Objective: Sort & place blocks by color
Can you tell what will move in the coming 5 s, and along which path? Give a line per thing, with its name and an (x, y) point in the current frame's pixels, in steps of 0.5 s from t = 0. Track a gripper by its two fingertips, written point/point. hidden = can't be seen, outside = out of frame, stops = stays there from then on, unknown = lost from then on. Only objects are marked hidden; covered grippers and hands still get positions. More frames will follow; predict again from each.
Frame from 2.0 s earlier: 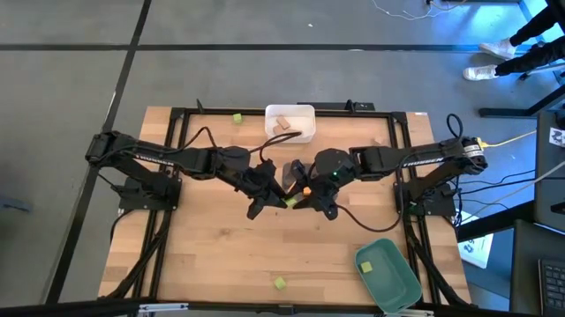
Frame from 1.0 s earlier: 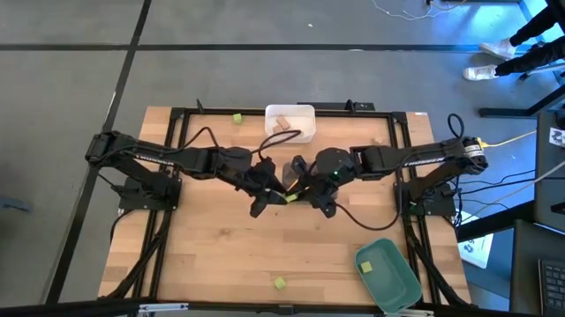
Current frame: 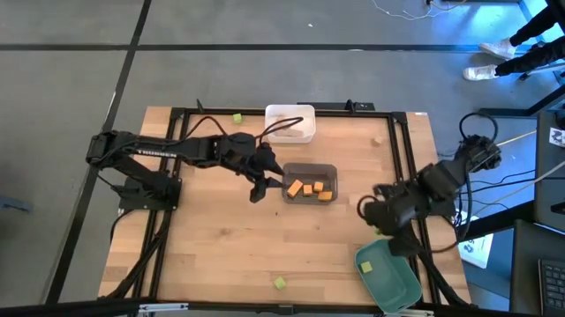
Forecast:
green block: (380, 231) hidden hidden hidden hidden (380, 268) stops
robot's left gripper: (285, 175)/(285, 185) (283, 171)/(283, 182) (283, 171)/(283, 182) (280, 171)/(280, 181) (262, 144)/(268, 151) (233, 119)/(242, 120) stops
robot's right gripper: (377, 233)/(376, 229) (396, 270)/(395, 266) (386, 271)/(385, 267) (384, 273)/(382, 266) (374, 264)/(373, 256) (362, 231)/(363, 222) (354, 215)/(354, 205) (352, 206)/(353, 197) (351, 200)/(352, 191) stops

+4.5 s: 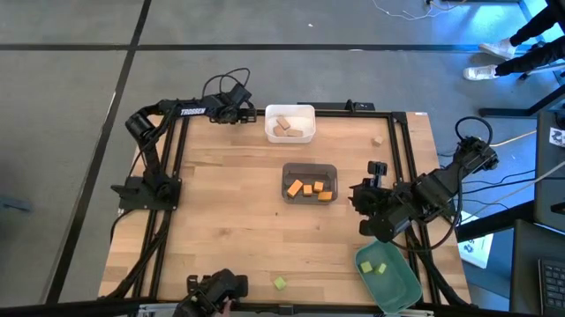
green block: hidden hidden hidden hidden (267, 156) (273, 168) (273, 174) (273, 179) (273, 181) (275, 184) (277, 184)
robot's left gripper: (234, 118)/(243, 118) (236, 121)/(244, 121) (239, 119)/(244, 121) (250, 122)/(254, 125) (267, 148)/(267, 153) (276, 171)/(274, 177) (275, 176)/(273, 181) (275, 181)/(273, 186) stops
robot's right gripper: (350, 197)/(351, 188) (350, 197)/(351, 188) (350, 199)/(351, 190) (349, 199)/(349, 190) (331, 191)/(331, 182) (319, 191)/(317, 183) (311, 191)/(309, 187) (292, 186)/(287, 174) (284, 190)/(277, 178) (281, 190)/(274, 178) (277, 189)/(271, 179)

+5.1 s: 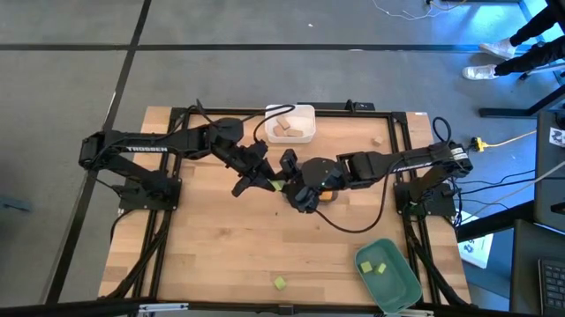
green block: (277, 184) (278, 183) (298, 172) (350, 219) hidden hidden hidden (374, 254) stops
robot's left gripper: (278, 183)/(276, 188) (279, 181)/(277, 187) (275, 168)/(274, 178) (275, 167)/(274, 177) (276, 163)/(275, 174) (276, 163)/(275, 173) (276, 163)/(275, 173) (275, 163)/(275, 173) (275, 162)/(275, 173) (275, 163)/(275, 173) (275, 154)/(276, 165)
robot's right gripper: (277, 189)/(271, 179) (276, 186)/(272, 179) (295, 176)/(293, 167) (347, 221)/(347, 212) (383, 263)/(385, 254) (380, 258)/(382, 250) (379, 261)/(381, 249) (373, 235)/(380, 224) (365, 197)/(376, 190) (374, 161)/(385, 156) (371, 147)/(381, 143)

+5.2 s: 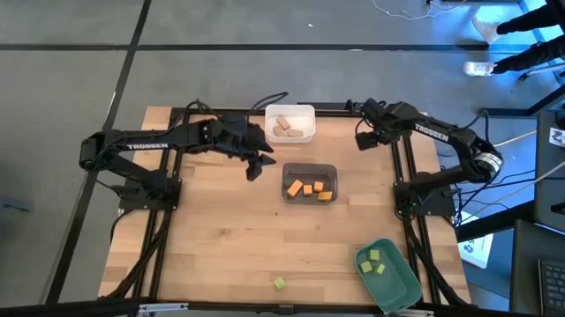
robot's right gripper: (375, 143)/(385, 141) (373, 142)/(383, 140) (370, 144)/(379, 142) (357, 147)/(364, 142) (358, 145)/(367, 142) (359, 144)/(368, 140) (361, 139)/(371, 139) (363, 141)/(372, 143) (358, 137)/(368, 137) (361, 138)/(369, 134) (362, 140)/(369, 136)

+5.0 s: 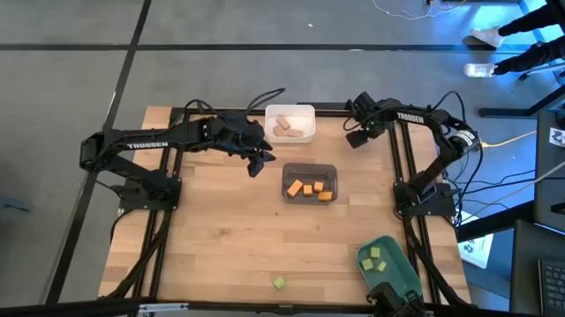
robot's left gripper: (273, 149)/(276, 158) (273, 149)/(276, 158) (269, 145)/(273, 154) (263, 145)/(268, 152) (263, 145)/(268, 153) (262, 152)/(266, 161) (254, 196)/(251, 207) (271, 232)/(265, 244) (276, 264)/(271, 275) (269, 260)/(264, 272) (243, 237)/(239, 251)
robot's right gripper: (362, 140)/(369, 136) (363, 140)/(368, 137) (339, 124)/(343, 120) (309, 119)/(312, 115) (304, 130)/(308, 125) (302, 126)/(306, 120) (309, 132)/(310, 122) (337, 174)/(333, 161) (354, 204)/(347, 192) (322, 228)/(317, 216) (297, 253)/(295, 241)

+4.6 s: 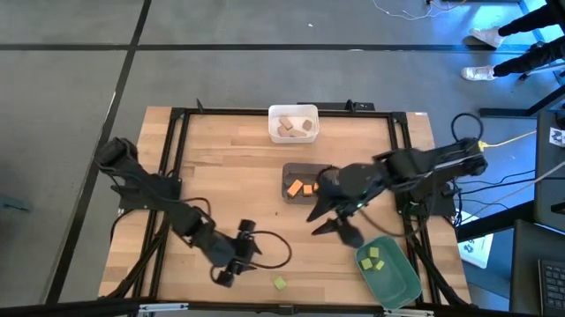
robot's left gripper: (263, 255)/(258, 268) (240, 233)/(236, 246) (236, 210)/(235, 223) (231, 206)/(230, 219) stops
robot's right gripper: (315, 235)/(310, 223) (296, 256)/(295, 245) (288, 264)/(292, 255) (277, 272)/(283, 264) (276, 283)/(281, 274) (275, 291)/(279, 282) (273, 289)/(277, 279) (281, 272)/(285, 263) (280, 261)/(283, 254) (277, 260)/(282, 254) (277, 257)/(282, 251)

